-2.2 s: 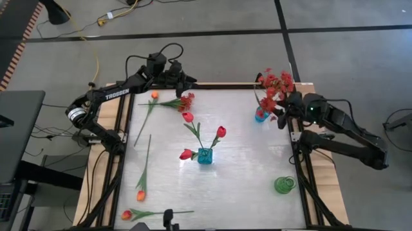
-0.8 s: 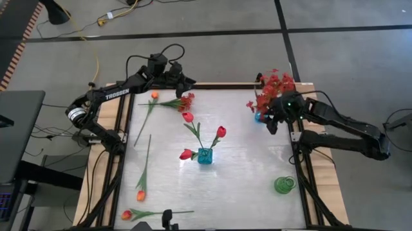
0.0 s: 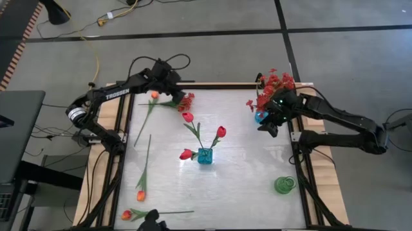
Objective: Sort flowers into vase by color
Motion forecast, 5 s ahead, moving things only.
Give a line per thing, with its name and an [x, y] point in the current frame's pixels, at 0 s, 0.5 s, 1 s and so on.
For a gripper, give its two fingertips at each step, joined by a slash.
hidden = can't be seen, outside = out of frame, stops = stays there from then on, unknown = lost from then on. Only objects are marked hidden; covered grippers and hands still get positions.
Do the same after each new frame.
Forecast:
red flower bunch: [176, 103] [176, 103] [176, 103] [177, 102] [181, 100] [190, 92] [198, 84] [209, 75] [221, 69] [231, 64] [234, 64]
robot's left gripper: [183, 90]/[185, 94] [163, 100]/[165, 105] [161, 101]/[162, 106] [160, 105]/[161, 109] [168, 106]/[168, 107] [179, 104]/[179, 104] [187, 102]/[187, 102] [200, 93]/[200, 93] [225, 91]/[225, 92] [235, 87]/[234, 88] [235, 89]/[235, 90]
robot's right gripper: [257, 129]/[260, 124] [257, 129]/[259, 124] [257, 129]/[259, 124] [257, 129]/[259, 124] [257, 129]/[259, 123] [257, 132]/[259, 127] [259, 141]/[261, 137] [258, 142]/[259, 139] [257, 130]/[256, 127] [249, 95]/[248, 87] [232, 92]/[232, 78]

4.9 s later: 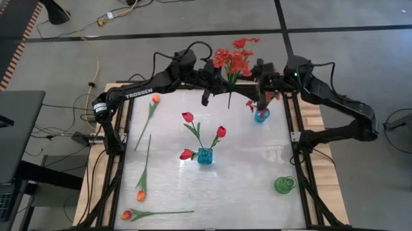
red flower bunch: [234, 64] [234, 64] [236, 64] [237, 64] [250, 69] [274, 82] [277, 88] [281, 93] [284, 98] stops
robot's left gripper: [235, 89]/[235, 90] [235, 88]/[235, 89] [236, 85]/[236, 85] [236, 84]/[236, 85] [228, 76]/[227, 82] [219, 73]/[219, 79] [219, 72]/[219, 78] [218, 75]/[218, 81] stops
robot's right gripper: [234, 91]/[234, 79] [229, 91]/[229, 78] [227, 88]/[228, 76] [228, 80]/[229, 75] [236, 79]/[237, 78] [265, 102]/[265, 100] [272, 100]/[272, 99] [273, 101]/[273, 100] [270, 104]/[271, 103] [274, 100]/[275, 99] [272, 100]/[273, 99]

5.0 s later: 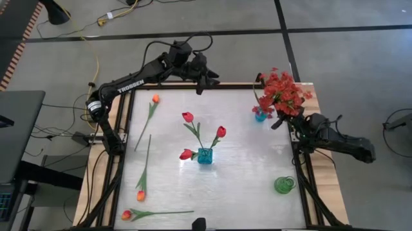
red flower bunch: [285, 101] [281, 101] [277, 101] [278, 101] [273, 106] [270, 108] [267, 109] [264, 110] [262, 108] [260, 105] [259, 103]
red flower bunch: [276, 89] [278, 90] [282, 94] [284, 94] [285, 93] [283, 95] [280, 97] [278, 98] [275, 96] [272, 93] [271, 92]
round blue glass vase: [261, 115] [263, 116] [265, 118] [266, 118] [264, 118] [262, 120] [259, 122] [258, 122] [256, 121] [254, 118] [254, 117]
robot's left gripper: [218, 77]/[219, 82] [219, 79]/[220, 84] [220, 80]/[221, 86] [220, 83]/[221, 88] [219, 85]/[220, 91] [219, 85]/[220, 91] [218, 82]/[218, 88] [217, 81]/[218, 87] [216, 78]/[216, 85] [218, 82]/[217, 88] [221, 82]/[218, 89]
robot's right gripper: [272, 100]/[273, 99] [271, 102]/[271, 101] [269, 105]/[270, 104] [270, 105]/[272, 103] [267, 108]/[274, 103] [266, 110]/[272, 105] [262, 115]/[268, 109] [261, 119]/[266, 112] [261, 124]/[266, 117] [262, 123]/[266, 117] [264, 135]/[267, 128]

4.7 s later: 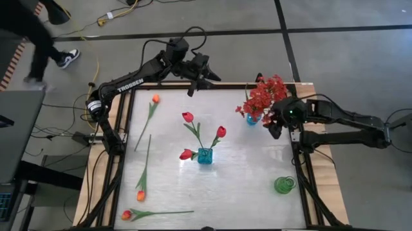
orange tulip: [149, 116] [149, 116] [149, 116] [149, 116] [149, 116] [149, 116] [149, 116] [149, 116] [155, 112] [166, 98] [179, 69]
robot's left gripper: [220, 80]/[218, 87] [222, 85]/[219, 92] [223, 91]/[220, 98] [192, 75]/[194, 82] [165, 95]/[169, 99] [149, 115]/[155, 117] [146, 120]/[152, 122] [145, 124]/[149, 126] [153, 121]/[153, 121] [163, 107]/[163, 107] [176, 83]/[176, 83]
robot's right gripper: [263, 126]/[267, 119] [264, 140]/[266, 133] [264, 158]/[264, 150] [262, 159]/[262, 151] [257, 156]/[257, 148] [256, 154]/[256, 146] [255, 153]/[256, 145] [255, 153]/[256, 145] [261, 164]/[263, 160] [278, 177]/[281, 175] [273, 174]/[275, 172]

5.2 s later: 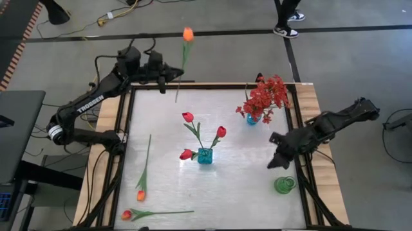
orange tulip: [184, 56] [188, 44] [218, 60] [239, 80] [227, 113] [227, 173] [234, 150] [257, 159] [281, 176] [272, 187] [257, 180]
robot's left gripper: [184, 72]/[184, 72] [194, 62]/[194, 62] [228, 82]/[228, 82] [241, 95]/[241, 95] [227, 134]/[227, 134] [222, 179]/[222, 179] [237, 169]/[237, 169] [267, 183]/[267, 183] [273, 186]/[273, 186] [260, 199]/[260, 199] [258, 196]/[258, 196]
robot's right gripper: [268, 168]/[269, 167] [260, 141]/[260, 139] [260, 136]/[259, 134] [259, 136]/[259, 132] [260, 141]/[259, 137] [260, 144]/[258, 141] [299, 167]/[299, 166] [301, 168]/[301, 167] [303, 166]/[303, 165] stops

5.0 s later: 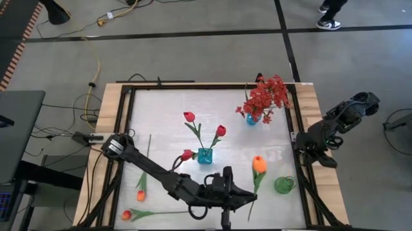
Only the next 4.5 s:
orange tulip: [257, 180] [270, 180] [281, 175] [285, 162] [285, 155] [283, 152] [280, 145] [279, 142] [279, 144] [280, 146]
robot's left gripper: [258, 196]/[258, 196] [272, 198]/[272, 198] [283, 192]/[283, 192] [286, 174]/[286, 174] [287, 167]/[287, 167] [287, 166]/[287, 166] [285, 158]/[285, 158] [284, 155]/[284, 155] [285, 156]/[285, 156] [288, 168]/[288, 175]
robot's right gripper: [304, 167]/[304, 166] [306, 168]/[305, 167] [305, 167]/[305, 167] [305, 167]/[305, 167] [301, 171]/[300, 171] [295, 172]/[288, 165] [286, 173]/[280, 164] [284, 170]/[279, 164] [283, 166]/[282, 166] [287, 169]/[287, 169]

